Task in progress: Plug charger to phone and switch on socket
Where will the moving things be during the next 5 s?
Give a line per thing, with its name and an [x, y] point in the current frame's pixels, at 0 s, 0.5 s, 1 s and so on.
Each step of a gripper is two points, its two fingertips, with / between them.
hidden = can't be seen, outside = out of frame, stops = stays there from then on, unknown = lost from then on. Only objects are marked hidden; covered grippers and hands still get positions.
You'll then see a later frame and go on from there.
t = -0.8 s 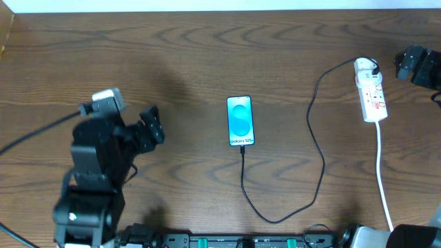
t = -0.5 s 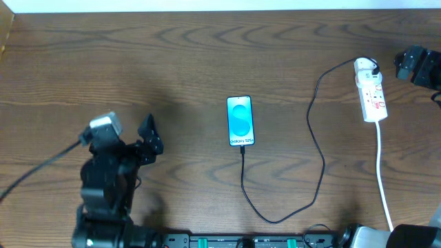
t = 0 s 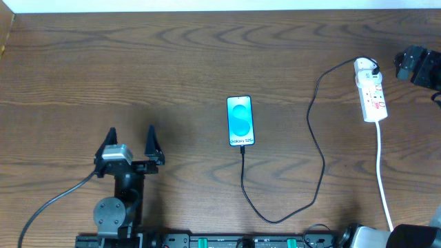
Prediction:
robot's left gripper: [117, 127]/[152, 126] [121, 141]/[154, 139] stops
robot's right gripper: [398, 57]/[439, 68] [398, 57]/[439, 68] [398, 57]/[439, 68] [398, 57]/[439, 68] [398, 57]/[439, 68] [396, 58]/[436, 67] [366, 89]/[407, 91] [345, 112]/[381, 114] [330, 133]/[365, 135] [323, 140]/[361, 138] [325, 139]/[364, 137]

